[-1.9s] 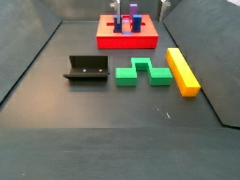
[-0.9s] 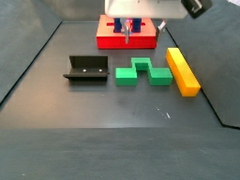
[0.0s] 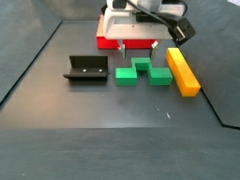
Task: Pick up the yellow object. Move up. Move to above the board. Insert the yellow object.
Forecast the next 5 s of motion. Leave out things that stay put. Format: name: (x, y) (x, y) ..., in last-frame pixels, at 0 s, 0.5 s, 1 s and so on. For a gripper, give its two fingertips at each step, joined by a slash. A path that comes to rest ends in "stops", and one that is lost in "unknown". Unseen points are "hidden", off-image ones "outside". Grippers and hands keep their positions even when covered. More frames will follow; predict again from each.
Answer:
gripper: (124, 57)/(149, 57) (125, 61)/(149, 60) (128, 61)/(153, 61) (128, 63)/(152, 63) (132, 53)/(158, 54) (134, 46)/(161, 47) (152, 50)/(181, 52) (158, 56)/(186, 58) (157, 64)/(184, 64) (164, 62)/(191, 62) (168, 63)/(194, 62)

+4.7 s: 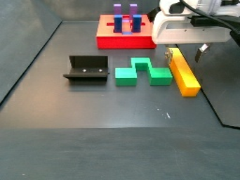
gripper: (168, 62)/(195, 61) (167, 66)/(193, 65) (167, 68)/(192, 68) (172, 68)/(184, 67) (172, 68)/(184, 68) (171, 68)/(183, 68) (174, 62)/(186, 62) (184, 31)/(198, 31) outside outside outside

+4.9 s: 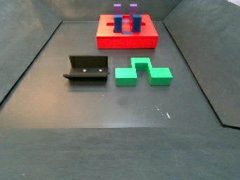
yellow bar: hidden hidden hidden hidden (121, 3) (127, 6) (128, 6) (129, 7) (129, 7) (130, 7) (129, 9)
gripper: outside outside outside outside (115, 1)/(124, 0) (120, 4)/(130, 4) (122, 5)/(131, 4) stops

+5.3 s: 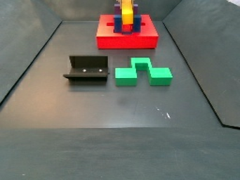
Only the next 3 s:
yellow bar: (127, 11) (127, 13) (127, 16) (127, 19) stops
gripper: (121, 7)/(130, 7) (122, 11)/(131, 11) (121, 14)/(130, 13) (121, 17)/(129, 16) (121, 18)/(129, 17) stops

